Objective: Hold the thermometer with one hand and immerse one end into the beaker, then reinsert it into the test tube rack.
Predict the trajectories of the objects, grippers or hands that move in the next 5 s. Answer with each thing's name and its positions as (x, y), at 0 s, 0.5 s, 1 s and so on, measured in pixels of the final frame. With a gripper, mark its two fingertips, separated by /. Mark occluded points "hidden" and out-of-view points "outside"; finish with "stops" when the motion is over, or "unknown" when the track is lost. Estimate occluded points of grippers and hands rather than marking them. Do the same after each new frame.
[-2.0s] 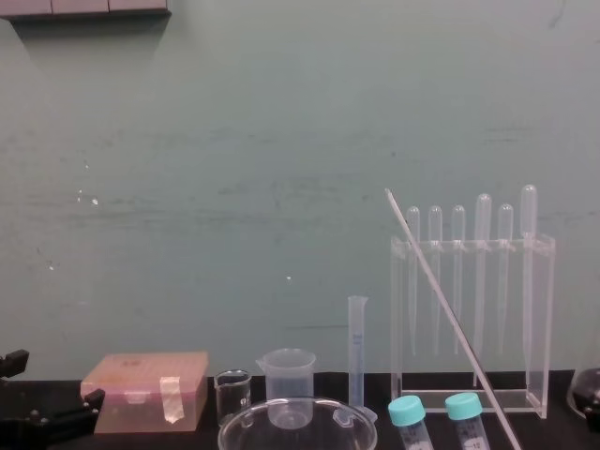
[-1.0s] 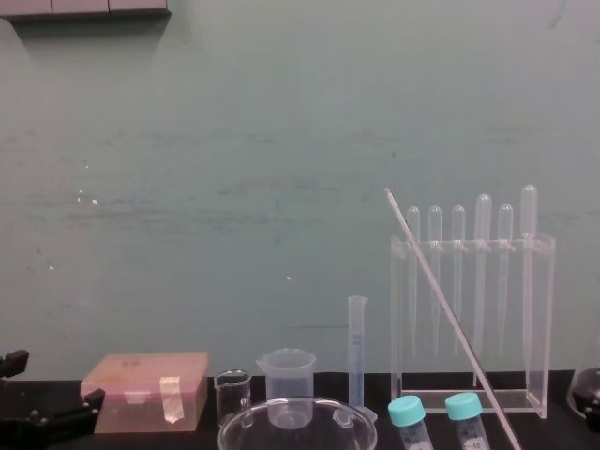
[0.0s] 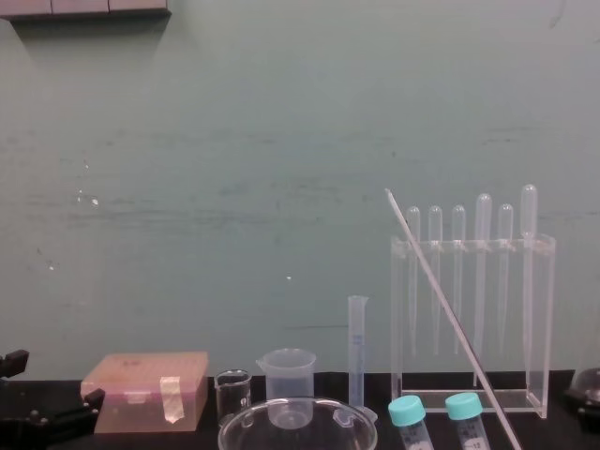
glass thermometer: (461, 336) (461, 336) (461, 336) (461, 336) (461, 336) (461, 336) (460, 335) (458, 335) (486, 287) (530, 253) (450, 106)
right gripper: (569, 399)/(595, 391) (534, 333)/(564, 334) (458, 297)/(500, 291) (399, 284)/(449, 271) (380, 286)/(431, 270) (388, 283)/(421, 271) (399, 279)/(412, 274) (406, 277)/(412, 274) (436, 181)/(443, 179) (504, 135)/(511, 134) outside

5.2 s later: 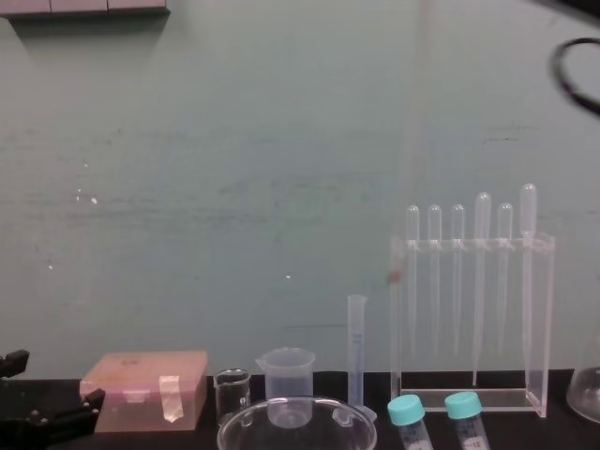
glass thermometer: (418, 47) (329, 167) (259, 270) (268, 299) (279, 292) (284, 291) (282, 292) (279, 293) stops
right gripper: outside outside (221, 161)/(227, 159) (231, 209)/(237, 205) (241, 203)/(247, 198) (244, 202)/(250, 197) (243, 203)/(248, 198) (240, 204)/(246, 200) stops

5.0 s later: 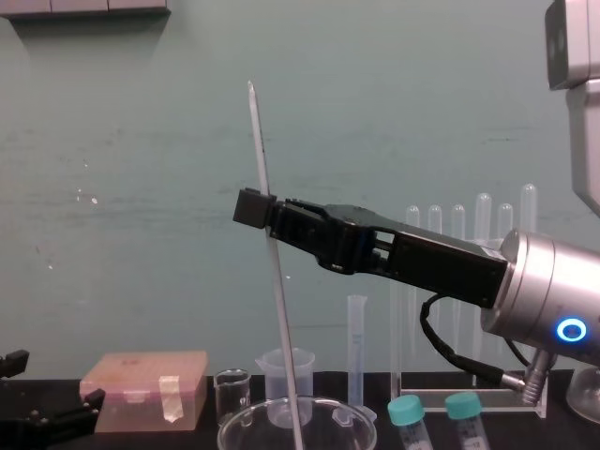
glass thermometer: (280, 296) (280, 295) (277, 295) (278, 297) (278, 298) (279, 288) (282, 234) (375, 227) (468, 219) (562, 211) (537, 253)
right gripper: (243, 208)/(248, 203) (242, 208)/(248, 203) (240, 209)/(246, 204) (240, 210)/(246, 206) (241, 212)/(246, 207) (242, 199)/(248, 194) (247, 127)/(254, 125) (343, 111)/(350, 109) (438, 94)/(445, 93) (533, 77)/(541, 77) (508, 135)/(514, 134)

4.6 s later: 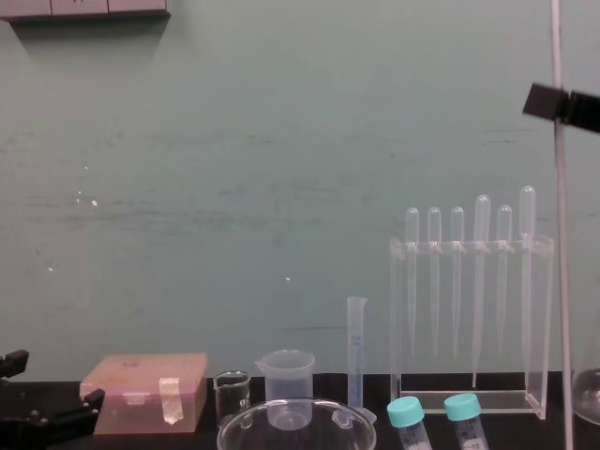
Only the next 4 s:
glass thermometer: (562, 230) (530, 261) (517, 291) (508, 313) (497, 319) (468, 333) (462, 336) stops
right gripper: (533, 100)/(541, 100) (500, 148)/(506, 147) (484, 198)/(491, 196) (472, 236)/(479, 232) (466, 236)/(478, 231) (455, 233)/(483, 226) (486, 243)/(538, 233) (556, 314)/(597, 313) (568, 338)/(598, 344)

